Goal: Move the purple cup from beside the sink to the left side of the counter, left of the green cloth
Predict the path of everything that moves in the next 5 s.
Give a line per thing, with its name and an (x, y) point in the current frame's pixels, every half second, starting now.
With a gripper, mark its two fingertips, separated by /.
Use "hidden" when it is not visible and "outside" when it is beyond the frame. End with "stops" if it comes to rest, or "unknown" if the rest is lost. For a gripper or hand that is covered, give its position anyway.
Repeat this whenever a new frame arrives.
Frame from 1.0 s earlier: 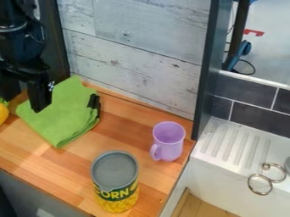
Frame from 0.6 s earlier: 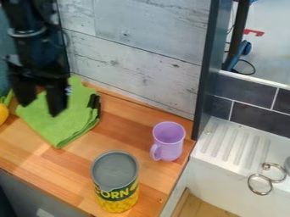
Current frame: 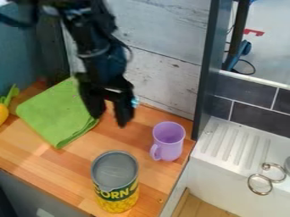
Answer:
purple cup: (168, 141) (168, 141) (168, 141) (169, 138) (170, 133) (158, 127) (99, 124) (39, 120) (20, 126) (12, 135) (7, 140)
black robot gripper: (97, 118)/(122, 126) (131, 125)/(158, 135) (142, 128)/(168, 137) (148, 129)/(169, 136) (151, 128)/(165, 132) (142, 127)/(150, 128) (81, 125)/(89, 125) (20, 122)/(28, 123) (5, 128)/(12, 129) (2, 135)/(6, 137) (0, 140)/(2, 141)

